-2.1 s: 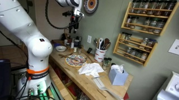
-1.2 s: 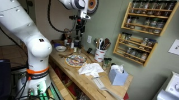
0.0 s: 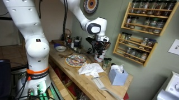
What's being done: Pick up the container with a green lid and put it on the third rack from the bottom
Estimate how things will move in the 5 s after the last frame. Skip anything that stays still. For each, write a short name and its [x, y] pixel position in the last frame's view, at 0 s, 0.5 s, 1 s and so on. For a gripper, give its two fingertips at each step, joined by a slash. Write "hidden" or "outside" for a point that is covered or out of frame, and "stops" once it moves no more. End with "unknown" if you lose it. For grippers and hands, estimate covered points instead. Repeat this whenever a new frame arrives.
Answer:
spice jar with green lid: [105, 65] [105, 65] [105, 65] [105, 65] [105, 65] [106, 64] [109, 58] [111, 47] [120, 35] [129, 26] [133, 21]
gripper: [98, 57]/[94, 53] [99, 58]/[95, 53] [105, 60]/[101, 56] [109, 64]/[104, 60] [109, 65]/[106, 62] [108, 64]/[106, 62] [112, 56]/[109, 54] [113, 44]/[110, 43] [123, 31]/[119, 30] [135, 19]/[131, 18] [136, 18]/[132, 17]

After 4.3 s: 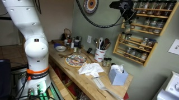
spice jar with green lid: [128, 28] [131, 23] [135, 18] [138, 16] [139, 18] [140, 20] [141, 20] [141, 21] [141, 21] stops
gripper: [130, 24]/[126, 23] [136, 18]/[132, 16] [137, 16]/[133, 14] [141, 9]/[137, 8] [143, 13]/[138, 12] [144, 15]/[139, 14] [144, 17]/[140, 16] [143, 18]/[139, 16] [144, 18]/[139, 17] [144, 20]/[139, 19] [147, 18]/[139, 16]

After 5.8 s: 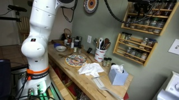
gripper: [144, 17]/[139, 16] [137, 20]/[137, 20] [137, 23]/[137, 23] [140, 22]/[140, 22] [142, 20]/[142, 20] [142, 19]/[142, 19] [141, 20]/[141, 20] [137, 18]/[137, 18] [130, 15]/[127, 15] [126, 14]/[116, 14] [112, 16]/[104, 16]

